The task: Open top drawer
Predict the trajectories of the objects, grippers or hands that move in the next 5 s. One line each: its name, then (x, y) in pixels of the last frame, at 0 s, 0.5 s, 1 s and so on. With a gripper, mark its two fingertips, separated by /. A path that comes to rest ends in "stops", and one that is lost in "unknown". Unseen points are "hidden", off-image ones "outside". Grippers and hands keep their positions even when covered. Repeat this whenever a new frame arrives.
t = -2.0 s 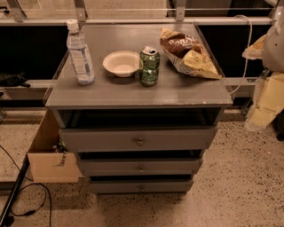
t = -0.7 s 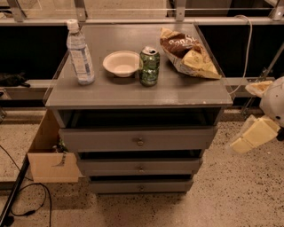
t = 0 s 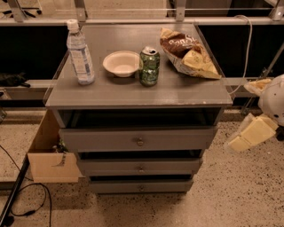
robot gripper with yellow fingers: (245, 86)/(227, 147) (237, 88)/(221, 149) (233, 88)/(219, 150) (230, 92)/(217, 154) (223, 104)/(214, 165) (216, 115)/(210, 177) (209, 118)/(203, 178) (201, 119)/(193, 175) (194, 120)/(186, 172) (187, 117)/(179, 166) (184, 116)/(176, 163)

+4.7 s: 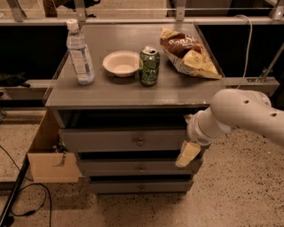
robot gripper with yellow fingers: (185, 117)/(177, 165) (183, 116)/(175, 163) (182, 116)/(173, 161) (182, 116)/(172, 161) (179, 118)/(169, 159) (175, 120)/(167, 152) (173, 121)/(168, 140) (174, 123)/(170, 139) (174, 125)/(172, 140) (175, 127)/(172, 141) (175, 127)/(172, 143)

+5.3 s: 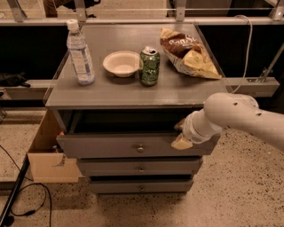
gray top drawer: (138, 136) (138, 138) (138, 140) (138, 142) (138, 142) (138, 142) (138, 142) (138, 142) (138, 143) (138, 144) (138, 146)
robot gripper with yellow fingers: (175, 128)/(172, 145) (175, 132)/(174, 146) (176, 137)/(176, 147) (177, 140)/(176, 150) (177, 140)/(176, 150) (177, 138)/(176, 154) (179, 133)/(175, 165) (178, 135)/(174, 163) (177, 139)/(174, 160) (176, 141)/(173, 158) (176, 144)/(174, 161)

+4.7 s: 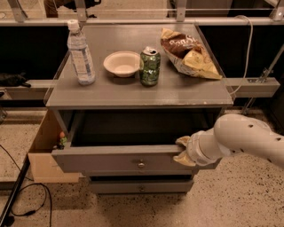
gray top drawer: (138, 145) (138, 146) (138, 147) (138, 147) (138, 148) (138, 149) (138, 151) (138, 154) stops
robot gripper with yellow fingers: (176, 141)/(173, 158) (176, 145)/(174, 162) (177, 147)/(174, 167) (177, 146)/(174, 172) (177, 146)/(173, 178) (178, 150)/(175, 175) (179, 154)/(177, 172) (179, 159)/(177, 177) (180, 161)/(177, 179) (180, 161)/(177, 179) (179, 162)/(176, 182)

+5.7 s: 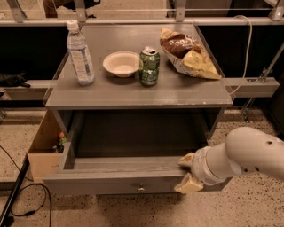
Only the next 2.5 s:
gray top drawer: (138, 156) (138, 159) (138, 161) stops
robot gripper with yellow fingers: (178, 163)/(175, 189) (178, 170)/(176, 191) (179, 174)/(178, 193) (181, 178)/(180, 196) stops

